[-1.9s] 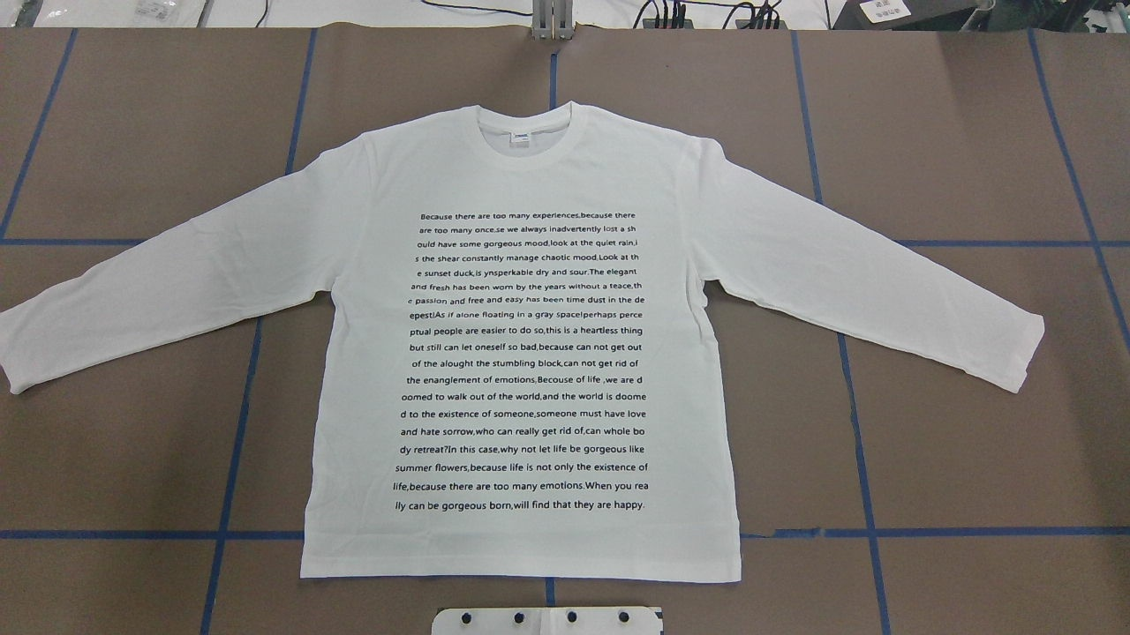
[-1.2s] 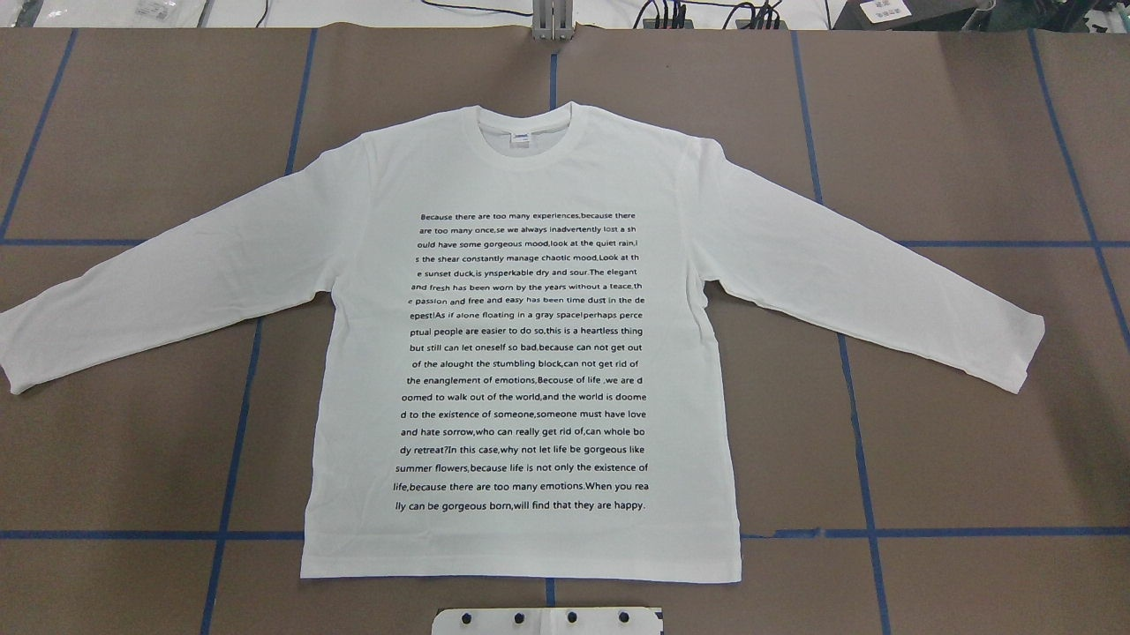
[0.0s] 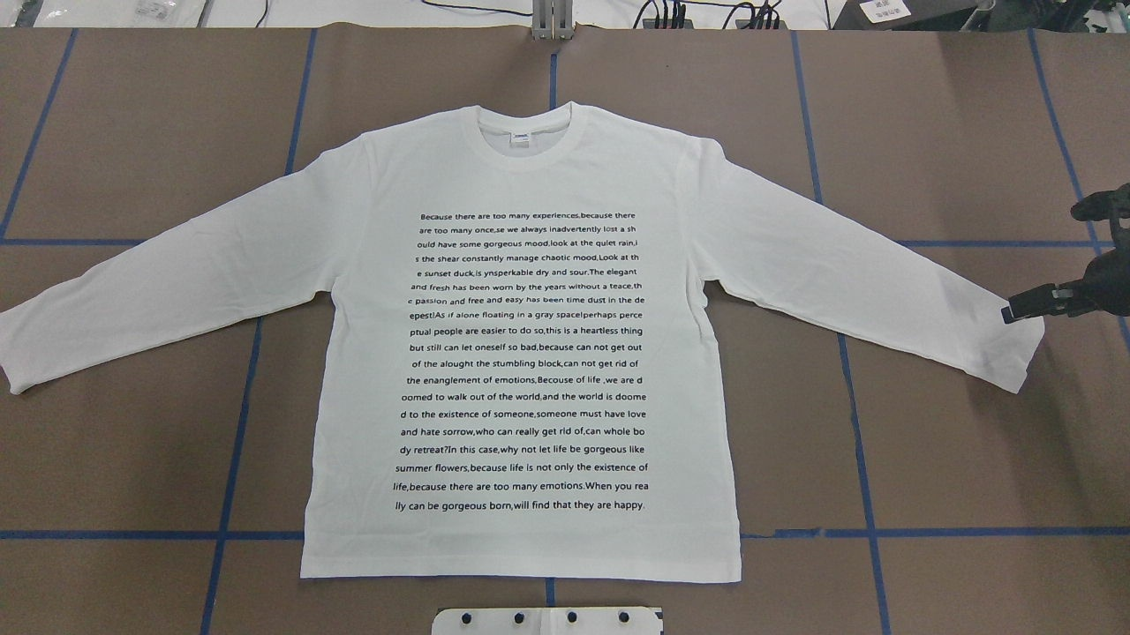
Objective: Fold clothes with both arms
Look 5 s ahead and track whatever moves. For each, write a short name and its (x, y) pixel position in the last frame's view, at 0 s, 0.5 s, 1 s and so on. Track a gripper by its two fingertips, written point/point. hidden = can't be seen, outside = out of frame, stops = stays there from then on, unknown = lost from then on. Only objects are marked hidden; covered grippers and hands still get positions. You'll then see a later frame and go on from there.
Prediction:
white long-sleeved shirt: (519, 335) (519, 335) (519, 335) (519, 335) (519, 335) (517, 334) (509, 332) (495, 332) (486, 335) stops
robot's right gripper: (1006, 316)/(1065, 310) (1007, 327)/(1065, 321) (1003, 324)/(1056, 319) (1012, 326)/(1033, 324) (1009, 320)/(1010, 319) (943, 278)/(944, 278) (816, 175)/(817, 176) (628, 69)/(629, 69) (447, 122)/(449, 122) (400, 184)/(402, 185) (362, 219)/(364, 219)

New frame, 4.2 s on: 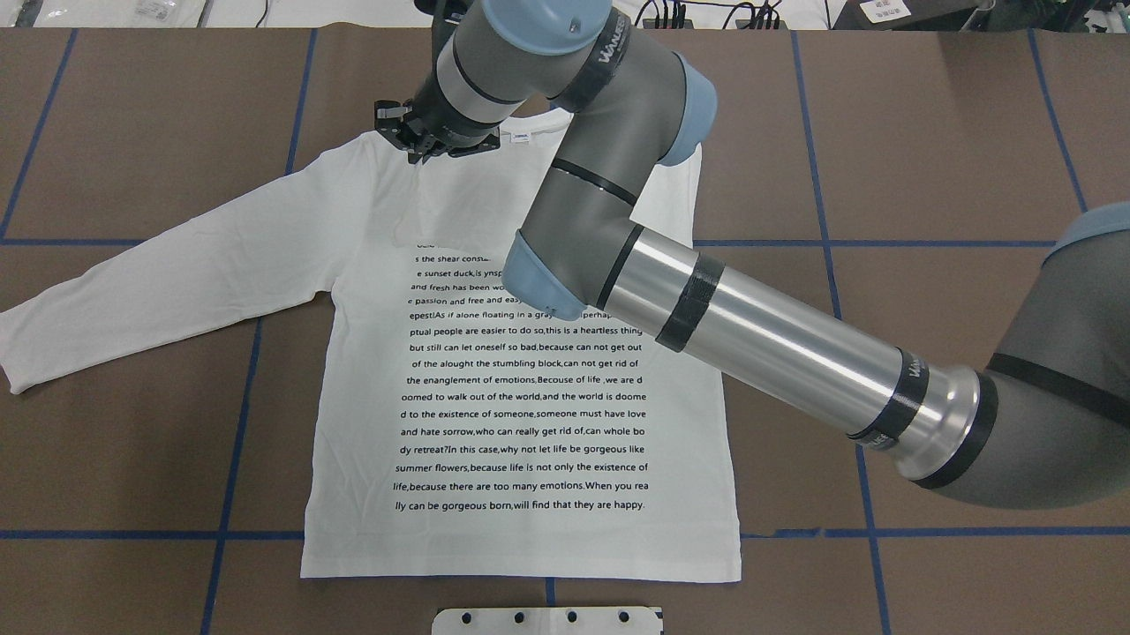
robot's left gripper: outside outside outside outside outside outside outside outside/(9, 307) outside/(18, 326) outside/(27, 334) outside/(27, 336)
robot's right gripper: (415, 155)/(417, 155) (375, 205)/(377, 205) (362, 223)/(364, 223) (340, 215)/(348, 215) (308, 211)/(371, 213) (365, 200)/(441, 205) (548, 196)/(623, 197) (720, 226)/(797, 216) (753, 245)/(829, 234) stops

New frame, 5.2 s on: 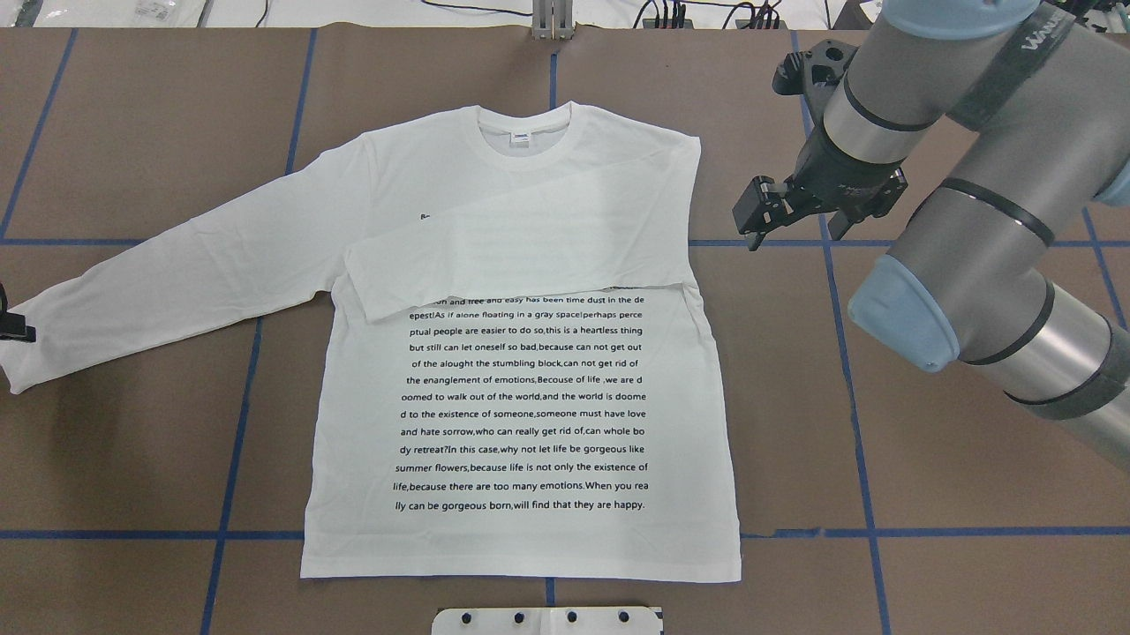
white long-sleeved shirt: (484, 340) (484, 340) (484, 340) (483, 341) (484, 342) (493, 344) (508, 347) (515, 348) stops
robot's left gripper: outside/(27, 336) outside/(30, 339) outside/(23, 341) (19, 339)/(21, 339) (58, 329)/(59, 329) (182, 256)/(183, 256) (369, 169)/(371, 168) (526, 146)/(528, 145) (565, 181)/(566, 180) (618, 238)/(620, 237) (625, 268)/(649, 256)
robot's right gripper: (751, 245)/(827, 235) (753, 244)/(829, 235) (755, 241)/(831, 232) (759, 236)/(836, 228) (780, 243)/(857, 235) (818, 258)/(896, 250) (838, 264)/(915, 256) (854, 273)/(931, 265) (858, 274)/(935, 267) (866, 276)/(943, 270) (868, 277)/(944, 271)

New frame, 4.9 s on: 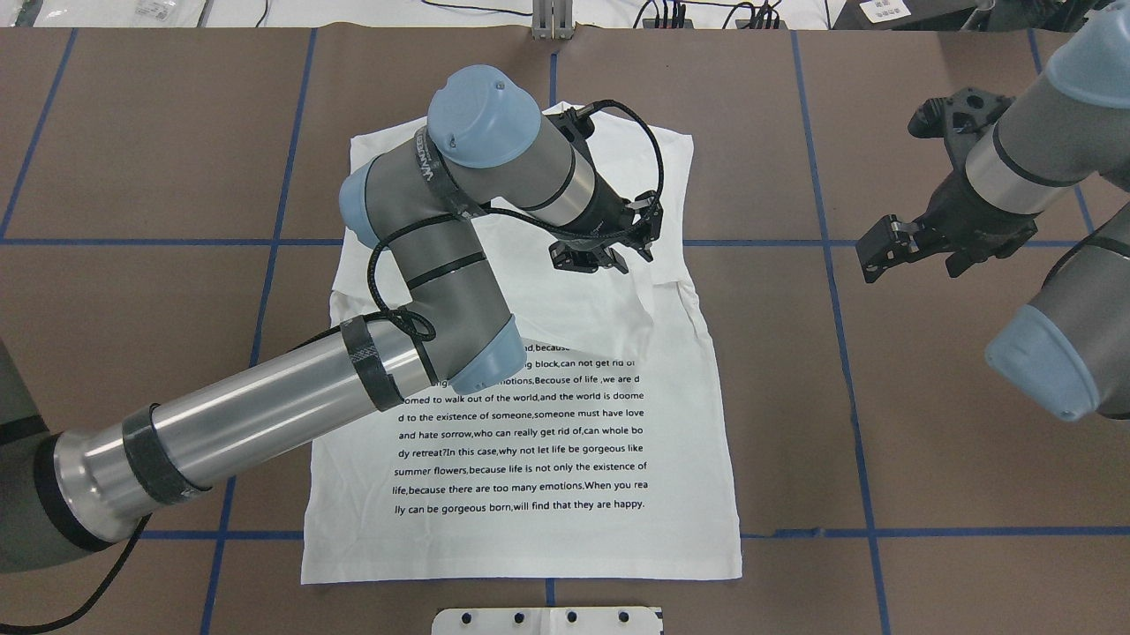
robot's left gripper: (630, 266)/(642, 260) (595, 268)/(657, 243) (520, 261)/(586, 246) (380, 291)/(450, 292) (306, 324)/(377, 328) (302, 330)/(374, 334) (306, 331)/(378, 336) (307, 332)/(379, 337) (307, 333)/(379, 337) (308, 335)/(380, 340) (309, 346)/(381, 349)
robot's right gripper: (868, 277)/(944, 271) (860, 273)/(936, 267) (837, 278)/(912, 277) (746, 375)/(822, 381) (684, 509)/(759, 516) (674, 545)/(746, 550) (680, 543)/(752, 549) (687, 543)/(755, 549) (696, 545)/(744, 548) (715, 547)/(722, 547) (717, 546)/(719, 546)

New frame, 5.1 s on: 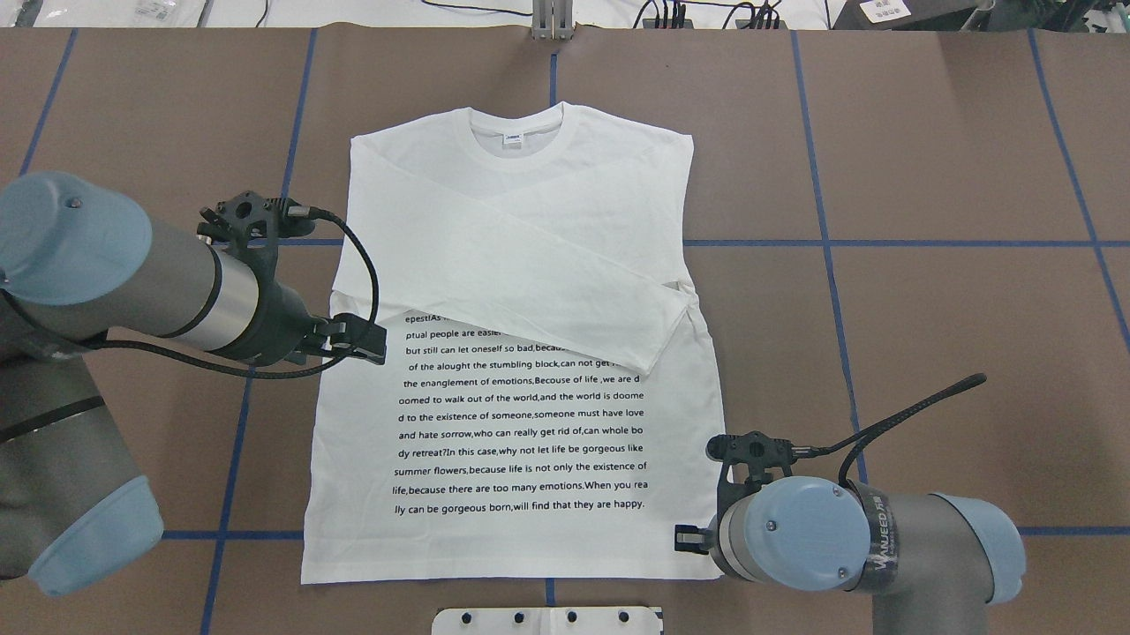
white long-sleeved shirt: (519, 351) (519, 351) (519, 351) (519, 351) (519, 351) (519, 351) (519, 351) (519, 351) (519, 356) (518, 393) (521, 421)
robot's left gripper: (308, 355)/(380, 356) (297, 450)/(370, 441) (274, 523)/(347, 508) (283, 566)/(347, 550) (282, 569)/(340, 555) (288, 568)/(336, 556) (301, 565)/(324, 560) (319, 565)/(320, 564) (319, 575)/(321, 575) (280, 606)/(282, 606) outside
robot's right gripper: (715, 545)/(718, 546) (705, 539)/(707, 539) (702, 532)/(705, 532) (703, 529)/(705, 529) (703, 525)/(706, 525) (703, 523)/(706, 523) (703, 519)/(706, 520) (704, 514)/(707, 514) (716, 500)/(718, 501) (760, 551)/(762, 552) (781, 601)/(784, 602)

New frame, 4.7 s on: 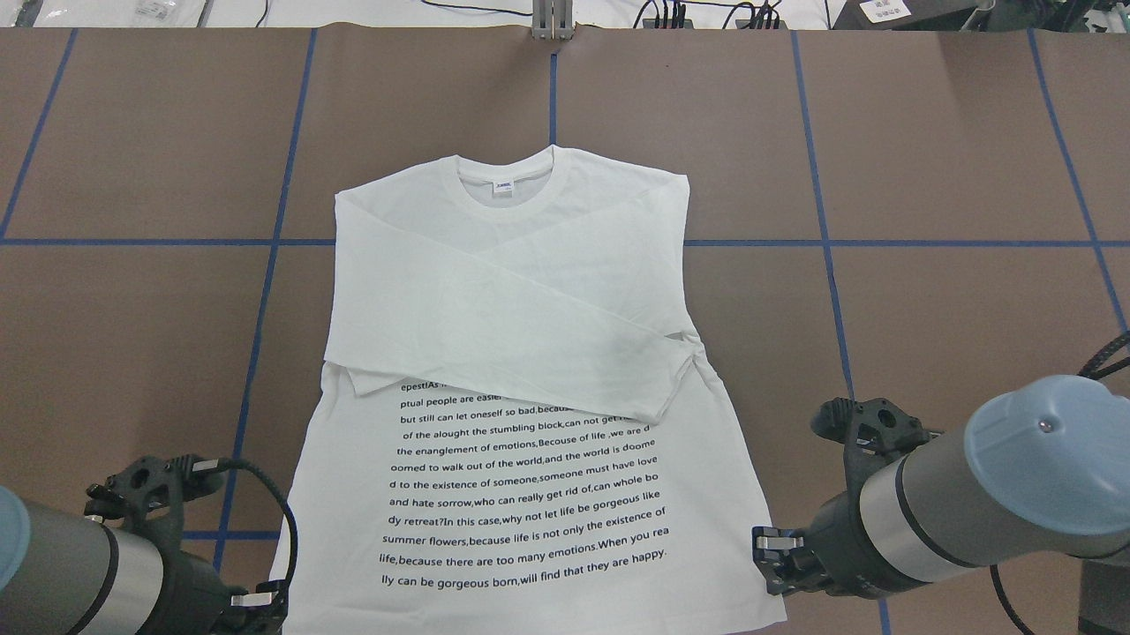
white long-sleeved shirt: (519, 409) (522, 427) (520, 380) (517, 327) (516, 318) (515, 310) (511, 301) stops
robot's left gripper: (274, 627)/(277, 626) outside (244, 547)/(247, 546) (265, 393)/(267, 393) (288, 294)/(290, 293) (304, 244)/(306, 243) (305, 219)/(307, 218) (314, 203)/(316, 202) (318, 199)/(319, 198) (312, 198)/(331, 191) (284, 196)/(344, 175)
robot's right gripper: (769, 577)/(771, 578) (782, 585)/(785, 586) (780, 483)/(782, 483) (749, 329)/(751, 330) (727, 253)/(729, 254) (701, 224)/(703, 225) (683, 196)/(685, 196) (683, 178)/(685, 179) (682, 175)/(684, 176) (677, 185)/(685, 187) (667, 192)/(723, 208)

